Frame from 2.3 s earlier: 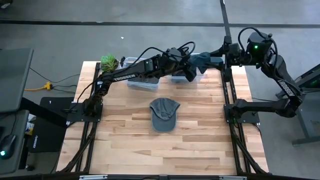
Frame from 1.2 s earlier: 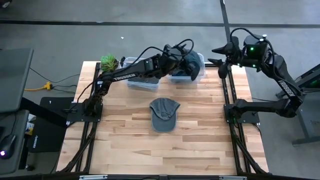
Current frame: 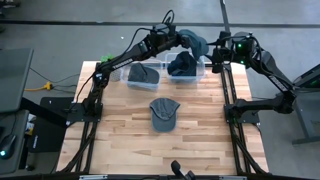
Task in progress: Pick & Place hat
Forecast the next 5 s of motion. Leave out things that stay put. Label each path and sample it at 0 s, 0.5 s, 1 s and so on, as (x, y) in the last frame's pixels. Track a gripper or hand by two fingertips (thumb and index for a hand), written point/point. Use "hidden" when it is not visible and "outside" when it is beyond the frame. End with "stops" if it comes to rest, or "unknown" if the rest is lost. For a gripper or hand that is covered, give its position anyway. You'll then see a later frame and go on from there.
dark teal baseball cap: (195, 44) (196, 37) (197, 34) (197, 33) (197, 33) (196, 33) (196, 34) (195, 37) (189, 43) (186, 49) (184, 55)
hand on the left: outside outside outside outside outside outside outside outside (158, 161)/(153, 154) (155, 159)/(149, 147) (151, 156)/(143, 138)
robot's left gripper: (189, 32)/(189, 32) (189, 24)/(189, 24) (190, 22)/(190, 22) (192, 23)/(192, 23) (194, 31)/(194, 31) (194, 33)/(194, 33) (194, 34)/(194, 34) (189, 38)/(193, 43) (173, 28)/(179, 34) (158, 12)/(163, 16) (156, 7)/(160, 12)
robot's right gripper: (204, 55)/(206, 45) (202, 48)/(205, 38) (202, 48)/(205, 39) (202, 41)/(205, 31) (203, 37)/(207, 27) (205, 33)/(207, 29) (207, 34)/(207, 33) (211, 31)/(211, 31) (200, 40)/(200, 40) (191, 46)/(191, 46) (186, 53)/(186, 53)

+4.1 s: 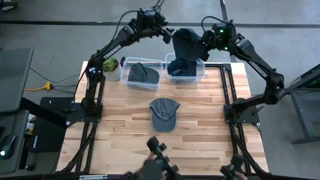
dark teal baseball cap: (188, 44) (186, 50) (183, 56) (181, 61) (181, 63) (181, 64) (181, 64) stops
hand on the left: (158, 161)/(153, 154) (154, 158)/(147, 145) (150, 156)/(142, 137) (147, 154)/(138, 132) (148, 155)/(139, 132) (148, 157)/(139, 134) (147, 157)/(139, 134) stops
robot's left gripper: (170, 25)/(175, 30) (157, 10)/(162, 14) (156, 7)/(160, 12) (157, 8)/(161, 13) (158, 9)/(161, 14) (158, 11)/(161, 16) (158, 12)/(161, 17) (158, 12)/(161, 17) (158, 12)/(161, 17) (158, 13)/(161, 18) (158, 15)/(161, 20)
robot's right gripper: (198, 41)/(198, 41) (190, 48)/(190, 48) (186, 54)/(186, 54) (187, 61)/(187, 61) (187, 63)/(188, 62) (187, 63)/(189, 60) (192, 64)/(195, 58) (195, 57)/(195, 57) (188, 57)/(188, 57) (188, 56)/(188, 56) (187, 59)/(187, 59)

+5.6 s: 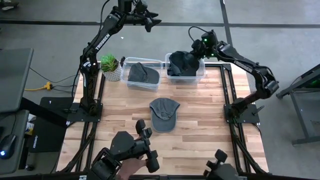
grey baseball cap: (164, 114) (164, 114) (164, 114) (164, 114) (164, 114) (164, 114) (164, 114) (164, 114) (164, 114) (165, 115) (165, 106)
hand on the left: (147, 161)/(141, 138) (157, 174)/(150, 156) outside outside outside outside outside outside outside outside outside
robot's left gripper: (158, 15)/(161, 20) (164, 33)/(167, 38) (164, 60)/(169, 65) (154, 75)/(161, 79) (149, 96)/(157, 99) (146, 104)/(154, 106) (150, 108)/(156, 108) (150, 111)/(156, 111) (154, 115)/(160, 115) (157, 116)/(157, 116) (159, 116)/(159, 116)
robot's right gripper: (189, 53)/(189, 53) (199, 45)/(202, 42) (202, 48)/(205, 44) (202, 51)/(204, 46) (202, 51)/(204, 46) (202, 55)/(204, 50) (204, 57)/(205, 52) (203, 57)/(205, 52) (204, 58)/(205, 53) stops

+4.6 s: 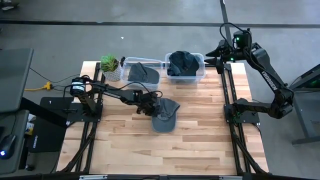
grey baseball cap: (165, 115) (164, 104) (164, 92) (162, 81) (152, 72) (145, 67) (142, 64) (142, 60) (144, 55) (147, 48) (149, 48)
robot's left gripper: (157, 116)/(157, 116) (160, 115)/(160, 115) (161, 106)/(161, 106) (152, 83)/(152, 83) (143, 71)/(143, 71) (138, 69)/(138, 69) (136, 64)/(136, 64) (135, 61)/(135, 61) (137, 57)/(137, 57) (139, 50)/(139, 50) (142, 48)/(142, 48)
robot's right gripper: (204, 60)/(205, 55) (204, 60)/(205, 55) (204, 60)/(205, 55) (204, 60)/(205, 55) (204, 60)/(205, 55) (204, 60)/(205, 55) (204, 60)/(205, 55) (190, 61)/(189, 57) (172, 66)/(171, 64) (170, 59)/(170, 57) (169, 57)/(170, 56)

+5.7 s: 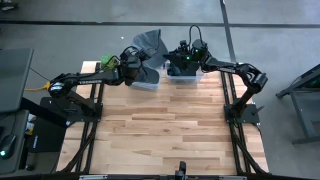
grey baseball cap: (151, 48) (150, 48) (153, 50) (156, 51) (151, 57) (146, 64) (142, 69) (142, 72) stops
robot's left gripper: (143, 48)/(143, 48) (143, 49)/(143, 49) (145, 50)/(145, 49) (130, 41)/(137, 42) (122, 37)/(128, 38) (126, 39)/(132, 41) (129, 41)/(134, 43) (129, 42)/(134, 44) (129, 42)/(134, 44) (130, 43)/(135, 46) (125, 45)/(130, 47)
robot's right gripper: (162, 55)/(163, 53) (163, 55)/(163, 55) (165, 53)/(165, 53) (169, 54)/(169, 54) (159, 54)/(159, 54) (151, 59)/(151, 59) (151, 64)/(151, 64) (152, 67)/(152, 67) (152, 69)/(152, 66) (152, 65)/(152, 61) (163, 48)/(164, 44)

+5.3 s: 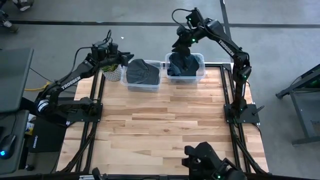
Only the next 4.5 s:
robot's left gripper: (131, 52)/(134, 54) (138, 70)/(141, 72) (138, 75)/(139, 77) (139, 78)/(140, 80) (136, 87)/(138, 89) (134, 87)/(136, 89) (130, 85)/(131, 87) (128, 82)/(129, 84) (125, 79)/(125, 82) (122, 85)/(122, 87)
robot's right gripper: (171, 51)/(172, 47) (177, 61)/(176, 58) (193, 67)/(193, 63) (203, 76)/(204, 73) (203, 88)/(203, 85) (206, 91)/(205, 87) (204, 94)/(203, 90) (207, 94)/(205, 90) stops

